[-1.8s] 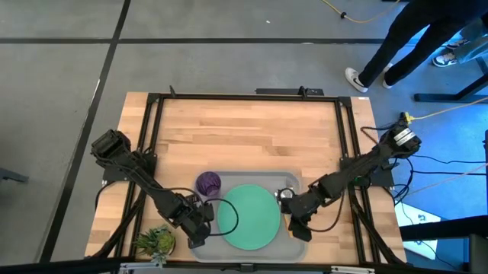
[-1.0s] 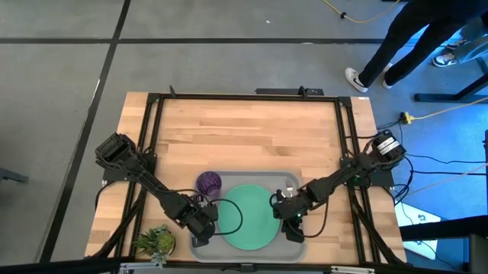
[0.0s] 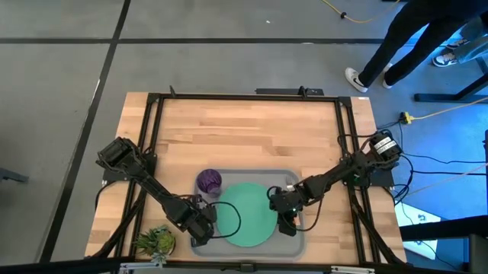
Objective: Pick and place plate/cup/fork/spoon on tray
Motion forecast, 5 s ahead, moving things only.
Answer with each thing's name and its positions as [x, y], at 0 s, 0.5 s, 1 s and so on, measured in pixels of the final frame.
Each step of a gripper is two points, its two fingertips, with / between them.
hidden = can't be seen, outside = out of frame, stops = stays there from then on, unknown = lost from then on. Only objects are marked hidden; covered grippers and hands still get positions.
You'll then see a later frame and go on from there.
gray tray: [248, 214] [248, 210] [249, 206] [249, 204] [250, 203] [249, 199] [246, 192] [246, 186] [246, 179] [246, 175] [246, 174]
green plate: [246, 214] [246, 210] [246, 206] [246, 203] [246, 203] [244, 199] [241, 192] [241, 186] [241, 179] [242, 175] [242, 174]
purple cup: [209, 183] [211, 177] [214, 172] [215, 168] [215, 168] [212, 165] [208, 161] [207, 155] [209, 148] [210, 144] [211, 142]
peach-handled fork: [293, 201] [294, 199] [296, 197] [297, 196] [297, 195] [295, 189] [290, 181] [289, 174] [289, 169] [290, 166] [291, 164]
robot's left gripper: [205, 220]/[205, 220] [208, 208]/[208, 208] [207, 208]/[207, 208] [205, 213]/[205, 213] [205, 213]/[205, 213] [206, 211]/[206, 211] [206, 201]/[206, 201] [204, 193]/[204, 193] [206, 186]/[206, 186] stops
robot's right gripper: [277, 223]/[277, 222] [275, 215]/[275, 215] [279, 215]/[279, 215] [283, 219]/[283, 219] [281, 214]/[281, 214] [280, 205]/[280, 205] [277, 195]/[277, 195] [277, 189]/[277, 189] [276, 184]/[276, 184] [275, 180]/[275, 180] [280, 179]/[280, 179]

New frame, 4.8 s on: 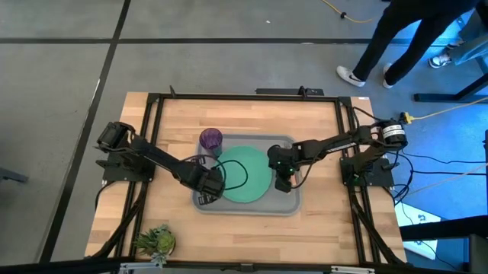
robot's left gripper: [208, 181]/[208, 181] [207, 184]/[207, 184] [205, 166]/[205, 166] [186, 148]/[186, 148] [172, 143]/[172, 143] [168, 139]/[168, 139] [162, 136]/[162, 136] [161, 146]/[161, 146] [167, 158]/[167, 158] [176, 168]/[176, 168] [182, 179]/[182, 179]
robot's right gripper: [276, 177]/[276, 177] [277, 178]/[277, 177] [285, 155]/[285, 154] [312, 140]/[312, 139] [334, 136]/[334, 136] [340, 139]/[340, 139] [340, 143]/[340, 143] [336, 155]/[336, 155] [322, 165]/[322, 165] [316, 172]/[316, 172] [314, 174]/[314, 174]

